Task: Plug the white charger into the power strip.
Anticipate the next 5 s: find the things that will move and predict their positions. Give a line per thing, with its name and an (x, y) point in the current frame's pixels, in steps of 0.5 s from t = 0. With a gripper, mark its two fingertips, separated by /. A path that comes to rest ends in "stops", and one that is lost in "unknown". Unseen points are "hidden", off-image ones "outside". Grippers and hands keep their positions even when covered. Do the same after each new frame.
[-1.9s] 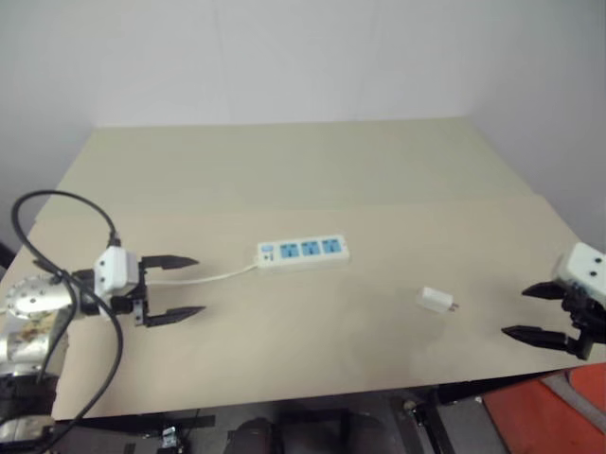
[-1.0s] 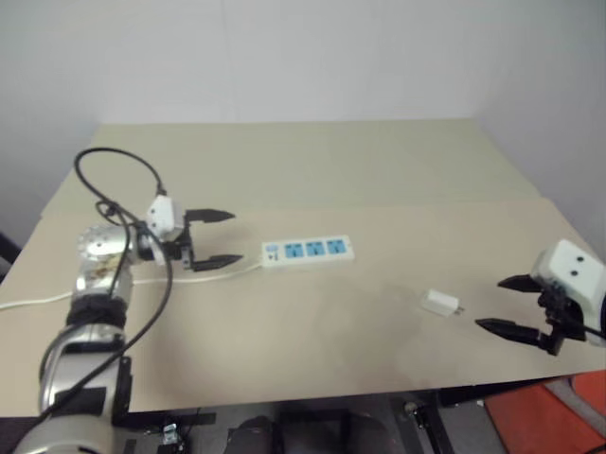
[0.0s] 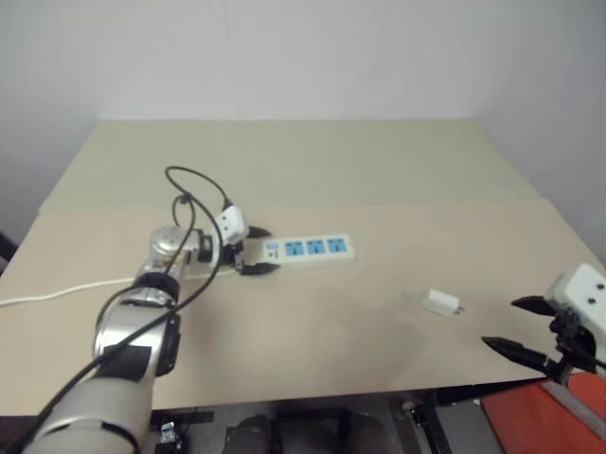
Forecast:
white power strip with blue sockets: (307, 253) (307, 248) (310, 253) (305, 274) (310, 281) stops
left gripper: (273, 234)/(280, 266) (272, 237)/(286, 269) (270, 245)/(283, 276) (268, 259)/(275, 294) (273, 265)/(279, 306) (275, 258)/(283, 297) (276, 259)/(282, 294) (279, 262)/(283, 295) (282, 265)/(284, 297) stops
right gripper: (510, 303)/(481, 339) (508, 308)/(478, 343) (499, 306)/(468, 340) (488, 306)/(457, 339) (481, 307)/(452, 338) (480, 304)/(451, 335) (484, 306)/(456, 338) (485, 304)/(457, 336) (485, 300)/(456, 332) (483, 287)/(458, 323) (441, 269)/(431, 306)

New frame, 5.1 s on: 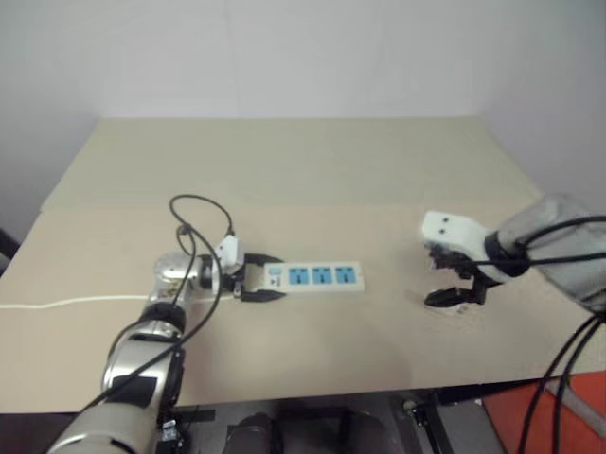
white power strip with blue sockets: (313, 279) (313, 279) (313, 279) (313, 279) (314, 283) (320, 298) (323, 304) stops
white charger: (440, 303) (440, 303) (440, 302) (438, 296) (384, 237) (320, 248) (298, 280) (303, 282) (304, 284) (305, 288) (304, 290)
left gripper: (285, 262)/(287, 294) (285, 263)/(287, 295) (285, 263)/(288, 296) (284, 263)/(287, 296) (286, 266)/(289, 300) (289, 279)/(292, 315) (291, 285)/(295, 321) stops
right gripper: (431, 266)/(424, 303) (427, 270)/(422, 306) (428, 277)/(423, 311) (425, 279)/(419, 302) (371, 223)/(365, 236) (315, 230)/(312, 243) (290, 264)/(291, 279) (296, 267)/(295, 282) (297, 269)/(296, 285) (299, 274)/(298, 290) (298, 275)/(297, 294)

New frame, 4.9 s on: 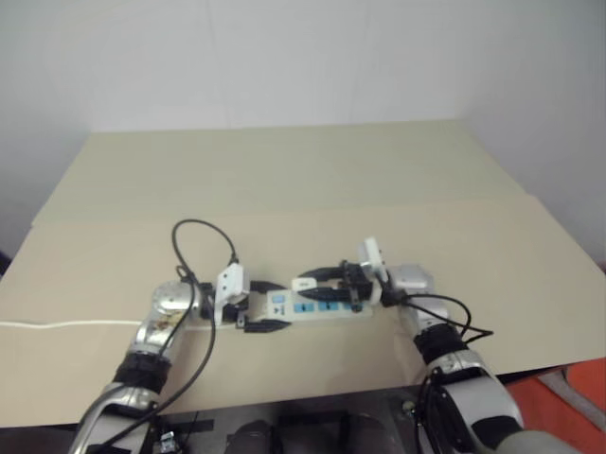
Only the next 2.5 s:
left gripper: (288, 288)/(293, 324) (288, 288)/(293, 324) (290, 288)/(294, 323) (290, 284)/(294, 320) (274, 276)/(279, 317) (201, 277)/(204, 323)
right gripper: (297, 276)/(296, 293) (300, 272)/(298, 298) (316, 277)/(319, 319) (401, 267)/(402, 309) (420, 269)/(418, 311) (449, 264)/(443, 306)

